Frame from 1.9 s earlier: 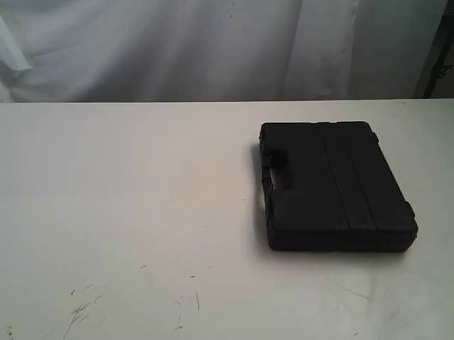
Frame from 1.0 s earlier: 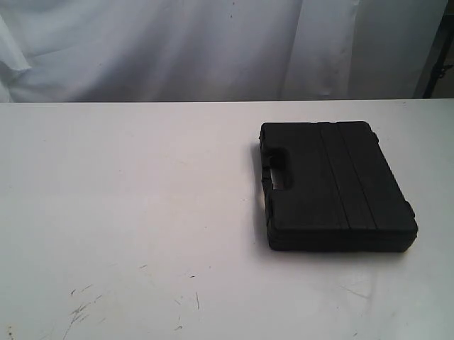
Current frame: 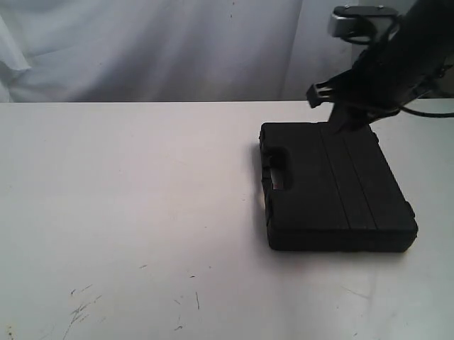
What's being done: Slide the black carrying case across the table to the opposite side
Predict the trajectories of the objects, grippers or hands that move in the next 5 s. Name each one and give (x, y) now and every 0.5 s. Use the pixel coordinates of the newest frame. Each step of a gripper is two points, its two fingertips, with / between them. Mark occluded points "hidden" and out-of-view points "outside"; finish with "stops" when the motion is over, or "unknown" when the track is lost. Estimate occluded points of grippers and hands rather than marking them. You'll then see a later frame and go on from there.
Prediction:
black carrying case: (334, 188) (334, 188) (334, 188) (334, 188) (327, 189) (315, 190) (276, 196) (245, 195) (224, 194) (212, 197) (217, 197)
robot's right gripper: (327, 131)/(343, 129) (252, 147)/(288, 146) (243, 161)/(277, 161) (246, 187)/(277, 187) (260, 191)/(269, 191) (250, 194)/(259, 193) (209, 190)/(218, 192) (177, 188)/(185, 190) (152, 190)/(160, 191) (118, 183)/(150, 193) (112, 182)/(157, 194)

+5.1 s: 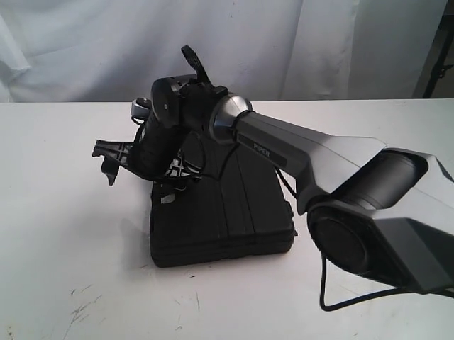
robot's left gripper: outside outside outside outside outside outside outside outside outside outside (123, 183)/(134, 179)
robot's right gripper: (113, 181)/(159, 193) (111, 161)/(156, 178) (183, 125)/(183, 125) (279, 115)/(279, 115) (418, 96)/(418, 96) outside outside outside outside stops

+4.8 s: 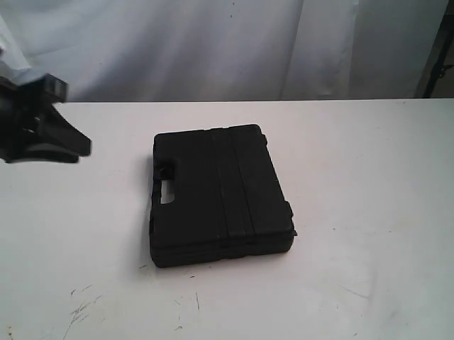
black carrying case: (219, 197) (219, 197) (219, 197) (219, 197) (219, 197) (219, 197) (219, 197) (200, 200) (146, 199) (105, 198) (98, 199)
robot's left gripper: (82, 158)/(93, 151) (123, 167)/(135, 166) (142, 184)/(154, 182) (143, 181)/(154, 180) (147, 178)/(153, 177) (119, 195)/(165, 186) (146, 192)/(178, 186) (153, 201)/(163, 200) (98, 194)/(108, 194) (53, 192)/(63, 192) (44, 190)/(57, 190)

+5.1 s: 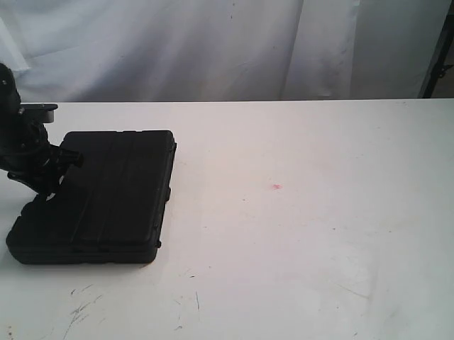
robot's left gripper: (43, 190)/(56, 190) (42, 185)/(55, 185) (31, 155)/(45, 154) (8, 70)/(23, 67) outside outside outside outside outside outside outside

